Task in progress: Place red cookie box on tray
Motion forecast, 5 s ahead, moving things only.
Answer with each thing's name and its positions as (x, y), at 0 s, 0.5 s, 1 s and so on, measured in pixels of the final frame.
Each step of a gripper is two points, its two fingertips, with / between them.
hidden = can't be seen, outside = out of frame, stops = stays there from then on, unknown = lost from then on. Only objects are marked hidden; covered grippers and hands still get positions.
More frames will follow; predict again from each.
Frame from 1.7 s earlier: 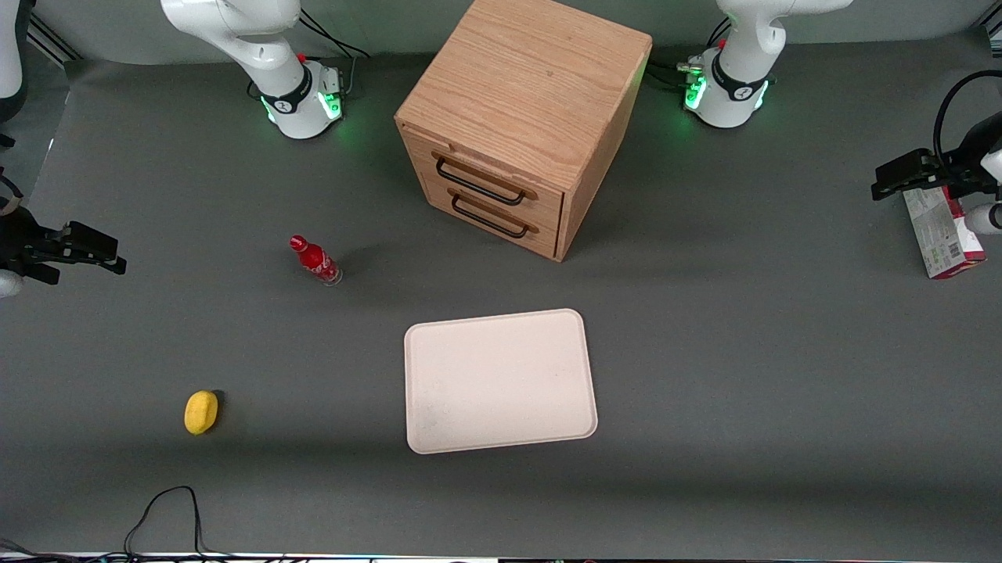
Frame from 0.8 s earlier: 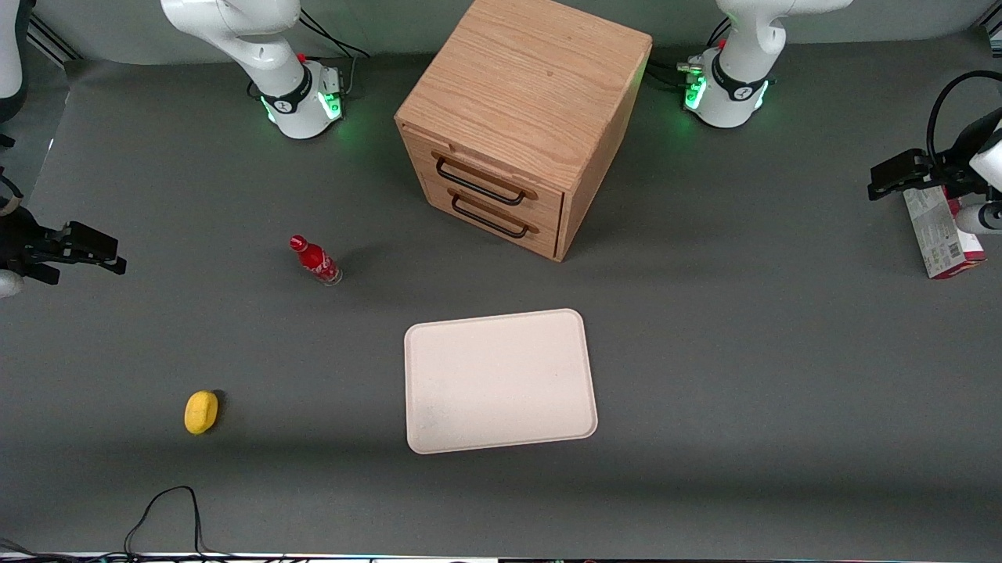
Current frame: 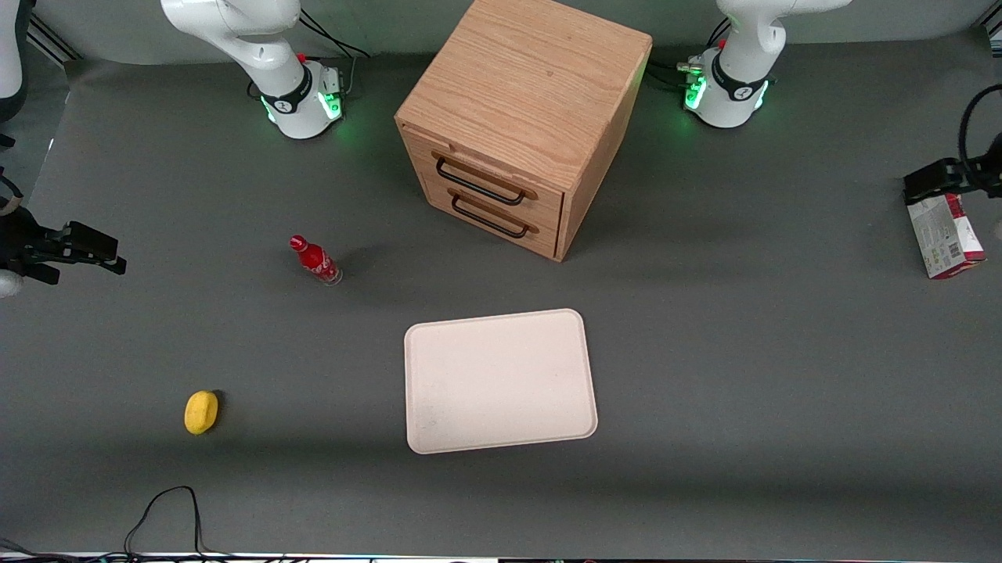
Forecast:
red and white cookie box: (944, 224) (944, 224) (944, 224) (944, 224) (944, 224) (944, 224) (943, 224) (950, 223) (982, 221) (976, 222) (898, 239)
gripper: (908, 199)/(985, 192) outside outside outside (959, 214)/outside (934, 215)/(978, 212) (933, 219)/(962, 217) (946, 220)/(948, 220) (997, 217)/(999, 217) outside (875, 234)/(877, 233)

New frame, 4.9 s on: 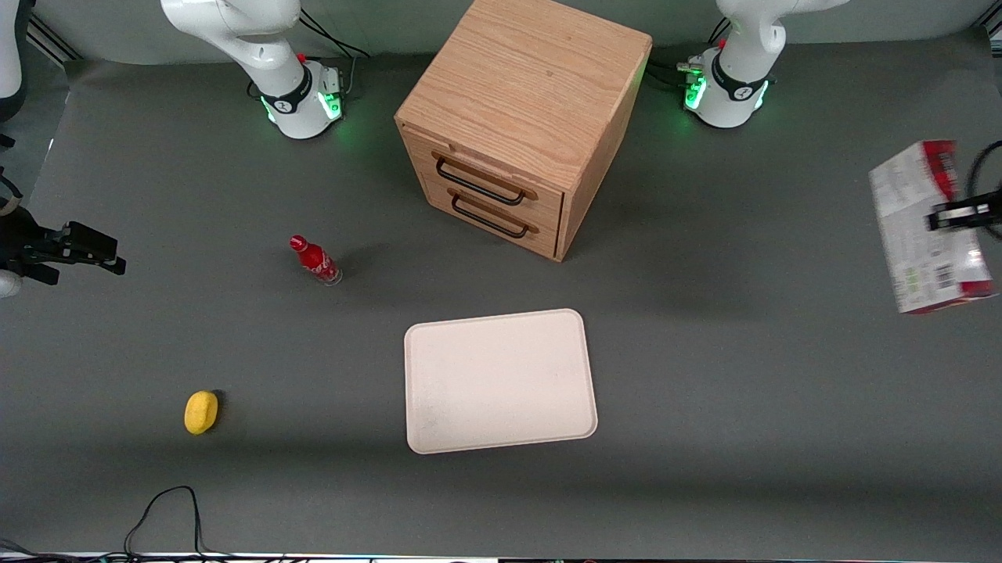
red and white cookie box: (932, 227) (815, 269) (698, 311) (581, 353) (571, 353) stops
gripper: (930, 223)/(932, 223) (730, 267)/(732, 266) (605, 310)/(607, 309) (578, 340)/(580, 340) (566, 348)/(567, 348) (569, 353)/(570, 353) (557, 357)/(584, 351) (553, 363)/(597, 353) (602, 366)/(650, 356) (715, 356)/(772, 344) (847, 331)/(914, 323)

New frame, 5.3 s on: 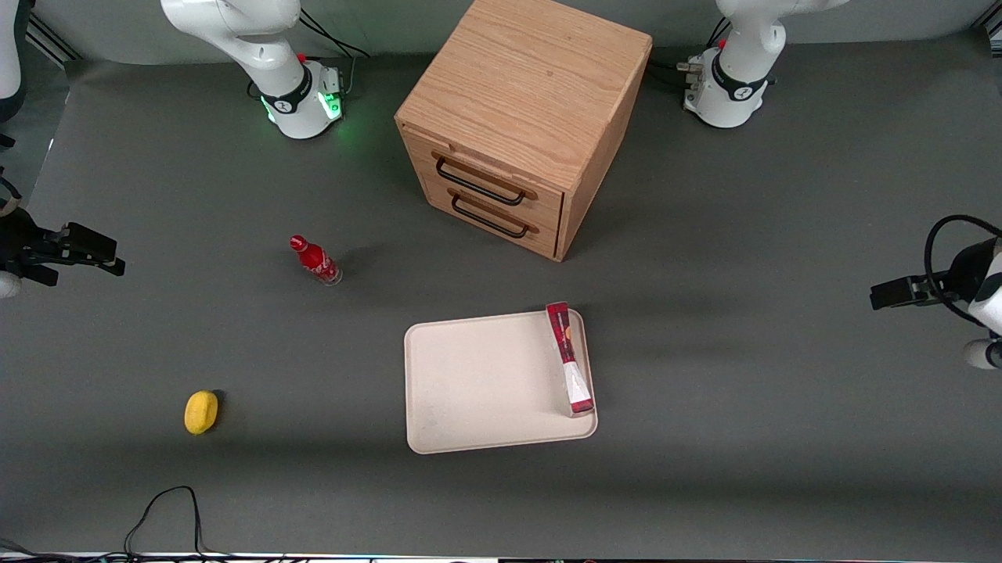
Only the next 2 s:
gripper: (876, 301)/(946, 294) (897, 268)/(969, 263) (870, 245)/(936, 241) (884, 246)/(950, 240) (883, 257)/(949, 253)

